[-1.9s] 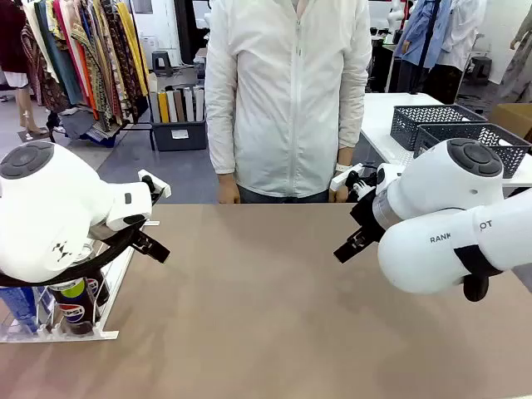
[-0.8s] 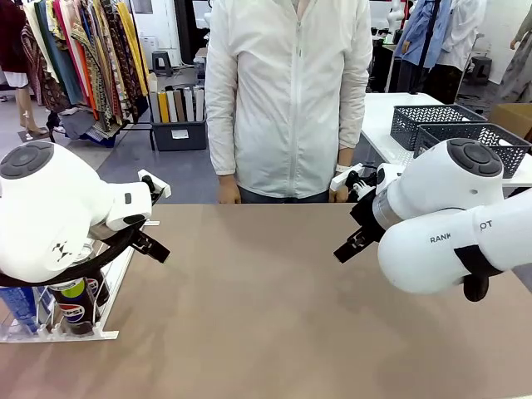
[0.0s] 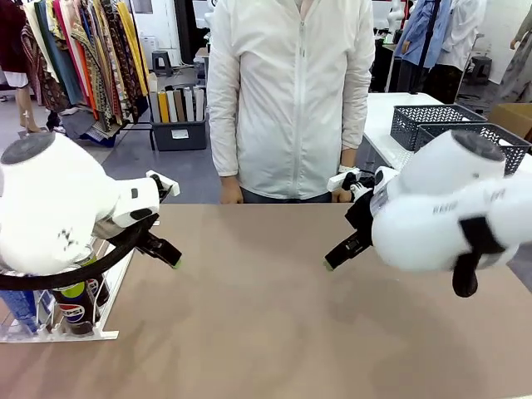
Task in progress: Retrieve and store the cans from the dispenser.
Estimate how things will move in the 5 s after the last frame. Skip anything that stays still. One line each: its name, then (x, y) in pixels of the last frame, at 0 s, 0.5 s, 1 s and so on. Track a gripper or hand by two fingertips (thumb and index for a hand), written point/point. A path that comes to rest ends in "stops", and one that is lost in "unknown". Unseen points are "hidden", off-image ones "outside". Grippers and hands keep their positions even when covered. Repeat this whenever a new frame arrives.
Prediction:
dark gray plastic basket: (472, 151) (472, 151) (472, 151) (472, 151) (477, 179) (469, 211) (421, 247) stops
hand on the left: (242, 205)/(235, 214) (249, 208)/(242, 217) (299, 212)/(293, 222) (432, 150)/(438, 162) (426, 160)/(435, 175) (409, 171)/(416, 191) (356, 187)/(351, 211) (335, 187)/(329, 213) (266, 205)/(260, 220) (225, 217)/(218, 227) (226, 223)/(219, 232)
hand on the right: (334, 200)/(340, 206) (343, 200)/(349, 205) (364, 190)/(366, 195) (417, 120)/(414, 135) (440, 138)/(445, 155) (450, 160)/(462, 175) (416, 188)/(425, 188) (400, 185)/(396, 192) (356, 198)/(358, 206) (329, 207)/(335, 216) (329, 211)/(335, 220)
robot's left gripper: (177, 265)/(148, 250) (140, 206)/(116, 217) outside outside outside outside outside outside (28, 258)/outside (32, 278)/outside (34, 287)/outside
robot's right gripper: (357, 251)/(329, 265) (415, 219)/(396, 195) outside outside outside stops

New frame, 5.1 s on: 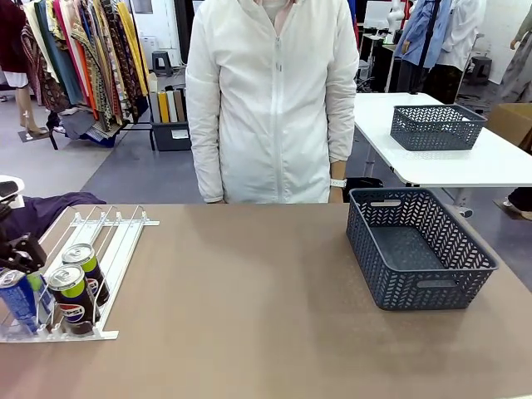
blue Pocari Sweat can: (22, 299) (21, 300) (21, 300) hidden hidden hidden hidden (86, 237) (217, 278) (257, 295) (261, 298)
blue Pocari Sweat can: (27, 280) (27, 281) (27, 282) (24, 287) (19, 297) (16, 304) stops
hand on the left: (226, 224)/(219, 233) (236, 221)/(229, 230) (259, 217)/(252, 227) (271, 216)/(264, 225) (270, 214)/(263, 224) (269, 214)/(262, 223) (269, 214)/(261, 224) (269, 214)/(261, 224) outside outside outside
hand on the right: (329, 212)/(335, 221) (331, 208)/(336, 218) (343, 207)/(348, 217) (350, 208)/(356, 218) stops
robot's left gripper: (35, 289)/outside (37, 288)/outside (31, 293)/outside (29, 290)/outside outside outside outside (99, 216)/(72, 217) (237, 269)/(214, 263) (269, 297)/(248, 285) (269, 300)/(247, 288)

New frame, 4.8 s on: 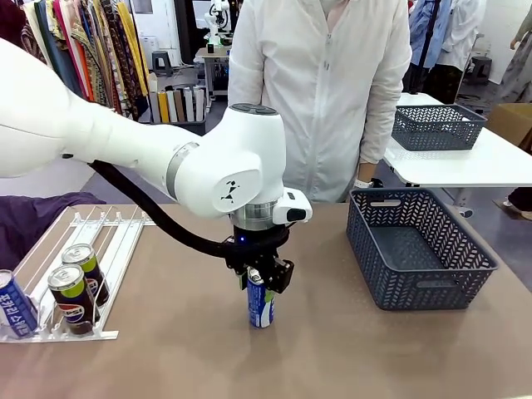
blue Pocari Sweat can: (261, 298) (261, 298) (261, 298) (261, 298) (352, 240) (408, 208) (409, 215) (410, 221) stops
hand on the left: outside outside outside (283, 265)/(251, 279) (370, 216)/(358, 232) (400, 188)/(399, 203) (343, 191)/(339, 203) (292, 197)/(285, 204) (275, 207)/(268, 215) (277, 210)/(270, 220) (266, 209)/(258, 218)
hand on the right: (348, 209)/(354, 219) (347, 210)/(352, 220) (345, 207)/(351, 217) (343, 204)/(349, 214) (342, 201)/(348, 211) (347, 200)/(352, 210) (361, 203)/(367, 212) (373, 204)/(378, 214) (373, 204)/(379, 214) (371, 204)/(377, 214) (359, 205)/(365, 215)
robot's left gripper: (269, 300)/(247, 287) (275, 296)/(246, 279) (241, 223)/(203, 215) outside outside outside outside outside (0, 245)/outside (6, 250)/outside (18, 281)/outside

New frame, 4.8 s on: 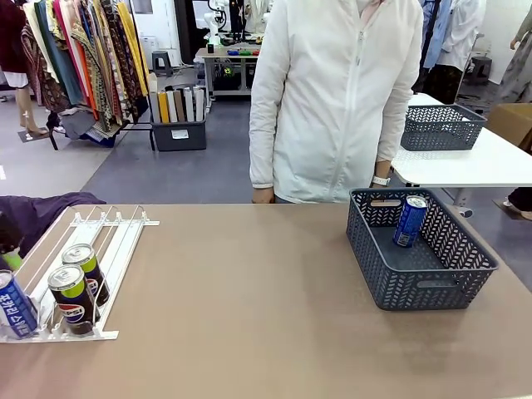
hand on the left: (274, 207)/(266, 216) (254, 212)/(246, 221) (234, 216)/(226, 225) outside outside outside outside outside outside outside outside
hand on the right: (368, 204)/(374, 214) (345, 207)/(350, 217) (322, 209)/(327, 219) (323, 208)/(328, 218) (330, 209)/(335, 219) (338, 209)/(343, 219) stops
robot's left gripper: (15, 269)/outside (23, 291)/outside (26, 287)/outside (14, 306)/outside (3, 308)/outside (1, 308)/(0, 309) (14, 303)/outside (23, 288)/outside (27, 283)/outside (19, 291)/outside (15, 283)/outside

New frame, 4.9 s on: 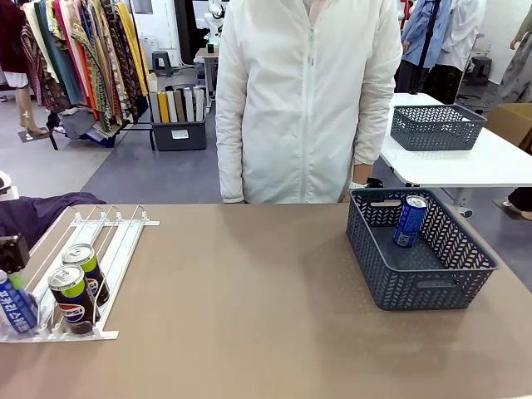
blue Pocari Sweat can: (14, 303) (8, 270) (2, 237) (47, 217) (157, 226) (259, 280) (269, 287) (267, 290) (267, 290) (267, 290) (292, 273)
hand on the left: outside outside outside outside outside outside outside (241, 219)/(234, 229) (232, 201)/(225, 209) (259, 221)/(251, 234) (307, 243)/(296, 260)
hand on the right: (342, 209)/(347, 219) (341, 209)/(346, 219) (340, 209)/(345, 219) (340, 209)/(345, 219) (340, 209)/(345, 219) (340, 209)/(345, 219) (340, 209)/(345, 219) (338, 209)/(343, 219) (336, 210)/(341, 220) (336, 206)/(341, 214) (340, 200)/(345, 206)
robot's left gripper: (18, 288)/outside outside outside outside (202, 218)/(179, 217) (271, 275)/(249, 263) (280, 283)/(260, 270) (288, 274)/(257, 257) (252, 193)/(215, 186) (42, 153)/(27, 182) outside

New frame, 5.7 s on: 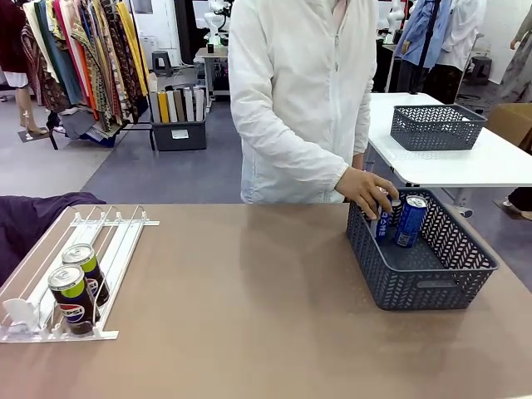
dark gray plastic basket: (421, 249) (421, 249) (421, 249) (421, 249) (423, 247) (429, 242) (450, 214) (474, 168) (471, 153) stops
blue Pocari Sweat can: (410, 221) (410, 221) (410, 221) (410, 221) (410, 220) (413, 214) (426, 194) (442, 163) (446, 152) (455, 150) (455, 150)
blue Pocari Sweat can: (380, 215) (380, 219) (380, 219) (380, 219) (381, 218) (385, 213) (411, 191) (442, 157) (441, 147) (447, 145) (447, 145)
black and lime Pepsi can: (73, 300) (73, 300) (73, 300) (73, 300) (73, 300) (73, 300) (73, 300) (73, 300) (73, 300) (66, 296) (36, 281)
black and lime Pepsi can: (86, 275) (86, 275) (86, 275) (86, 275) (86, 275) (86, 275) (86, 275) (86, 275) (86, 275) (86, 278) (82, 290)
hand on the left: (396, 196)/(390, 211) (375, 197)/(368, 208) (274, 200)/(267, 206) (288, 196)/(283, 202) (307, 191)/(304, 200) (344, 188)/(342, 209) (392, 176)/(398, 199) (438, 155)/(450, 170) (424, 158)/(428, 171) (359, 190)/(351, 201) (278, 219)/(271, 228)
hand on the right: (347, 194)/(352, 201) (364, 195)/(369, 203) (370, 205)/(376, 214) (382, 195)/(389, 202) (395, 186)/(403, 192) (412, 183)/(424, 187) (424, 166)/(437, 168) (424, 137)/(429, 139) (406, 142)/(403, 151) (378, 180)/(377, 192) (368, 208)/(374, 217)
robot's left gripper: outside outside (50, 232)/(4, 238) (69, 239)/(21, 243) (89, 269)/(40, 273) (92, 273)/(43, 278) (99, 282)/(51, 286) (95, 289)/(46, 291) (91, 290)/(56, 292) (89, 289)/(57, 290) (41, 268)/(6, 267)

